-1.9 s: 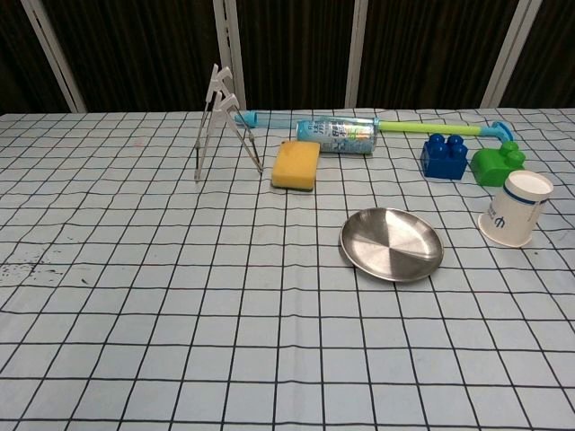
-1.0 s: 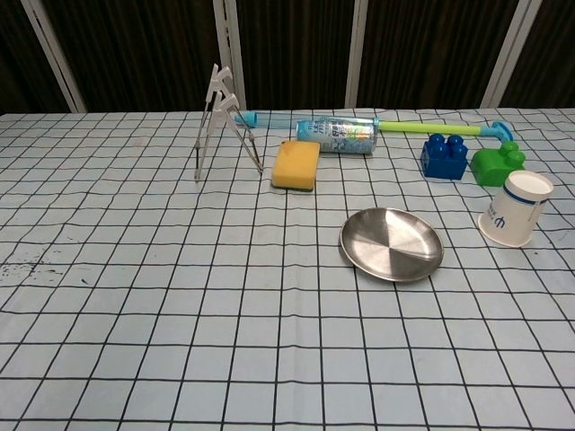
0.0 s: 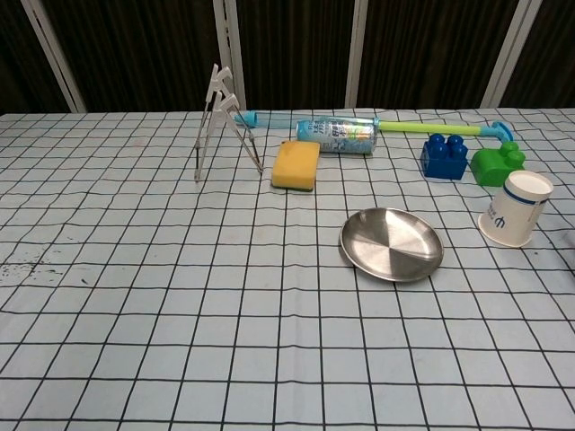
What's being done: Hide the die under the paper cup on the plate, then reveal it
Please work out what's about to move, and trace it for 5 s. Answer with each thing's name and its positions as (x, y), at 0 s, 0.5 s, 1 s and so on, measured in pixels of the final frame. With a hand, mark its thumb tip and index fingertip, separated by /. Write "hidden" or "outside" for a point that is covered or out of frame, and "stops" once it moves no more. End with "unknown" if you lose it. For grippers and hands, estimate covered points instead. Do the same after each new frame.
small white die: hidden hidden hidden hidden hidden hidden hidden hidden (482, 161) (402, 219) (394, 236)
robot hand with orange thumb tip: outside outside outside outside outside outside outside outside (484, 166)/(484, 147) (402, 224)/(402, 207) (396, 240)/(394, 224)

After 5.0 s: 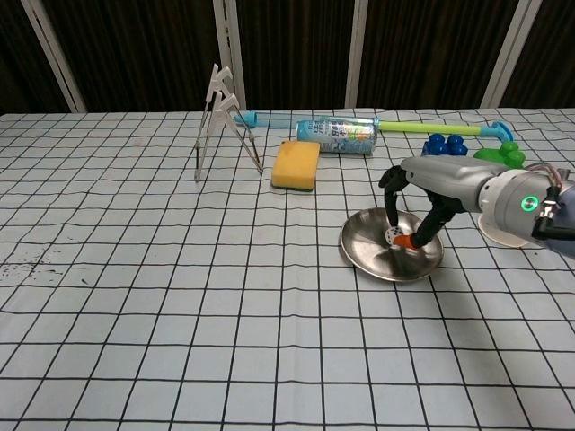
white paper cup: (515, 209) (515, 209) (515, 209) (515, 209) (515, 209) (515, 209) (514, 209) (514, 209) (518, 207) (517, 203) (459, 203)
robot hand with orange thumb tip: (396, 240)/(394, 224) (404, 252)/(382, 208) (450, 212)/(419, 136) (531, 200)/(501, 136) (549, 210)/(522, 159) (540, 208)/(522, 171) (534, 208)/(515, 172) (525, 209)/(505, 174) (528, 202)/(513, 174) (527, 198)/(512, 169) (469, 197)/(451, 169)

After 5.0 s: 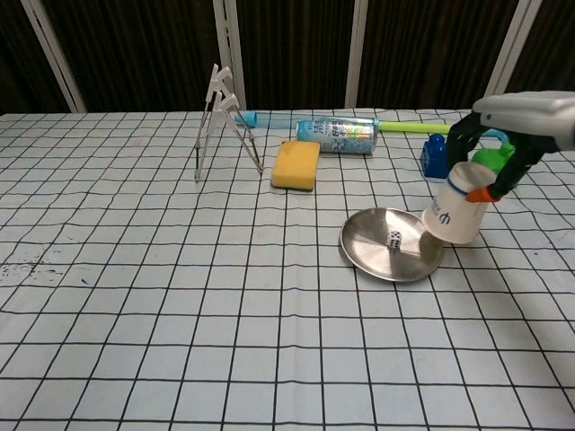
white paper cup: (459, 203) (425, 213) (404, 219) (400, 223) (407, 227) (411, 228) (411, 228) (411, 232) (410, 233) (405, 229) (400, 231)
robot hand with orange thumb tip: (469, 197)/(451, 169) (427, 215)/(411, 189) (404, 223)/(387, 198) (400, 227)/(383, 202) (407, 236)/(386, 208) (417, 242)/(385, 195) (433, 243)/(396, 190) (431, 238)/(404, 193) (427, 233)/(402, 192) (421, 228)/(399, 190) (415, 229)/(394, 191)

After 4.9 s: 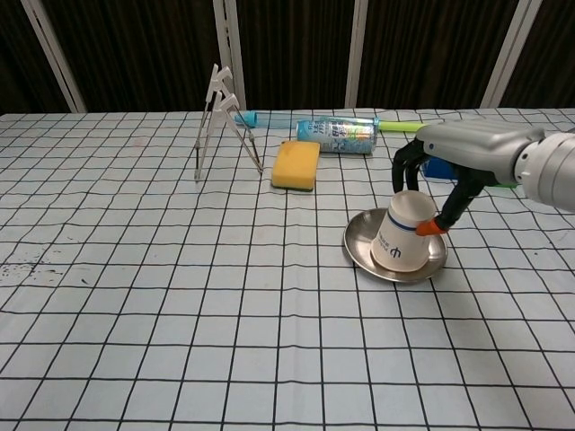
white paper cup: (403, 232) (387, 231) (392, 221) (399, 215) (415, 228) (377, 238) (356, 230) (370, 219) (387, 219) (382, 231) (352, 231)
round steel plate: (395, 245) (392, 243) (391, 240) (393, 237) (402, 242) (379, 252) (366, 248) (366, 243) (374, 239) (383, 241) (365, 250)
robot hand with orange thumb tip: (419, 230)/(398, 191) (399, 228)/(380, 191) (402, 220)/(386, 184) (410, 216)/(394, 180) (427, 231)/(408, 193) (385, 241)/(366, 202) (363, 235)/(347, 194) (378, 225)/(362, 185) (397, 226)/(379, 187) (392, 238)/(373, 198) (360, 238)/(342, 197)

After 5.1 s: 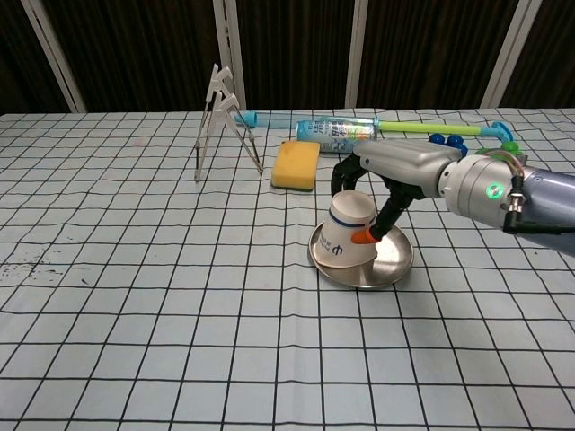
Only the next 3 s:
white paper cup: (346, 231) (369, 207) (407, 176) (488, 179) (496, 194) stops
robot hand with orange thumb tip: (354, 238)/(336, 197) (378, 215)/(363, 176) (416, 184)/(402, 145) (495, 184)/(482, 147) (503, 199)/(489, 164) (538, 200)/(507, 131) (559, 201)/(518, 110)

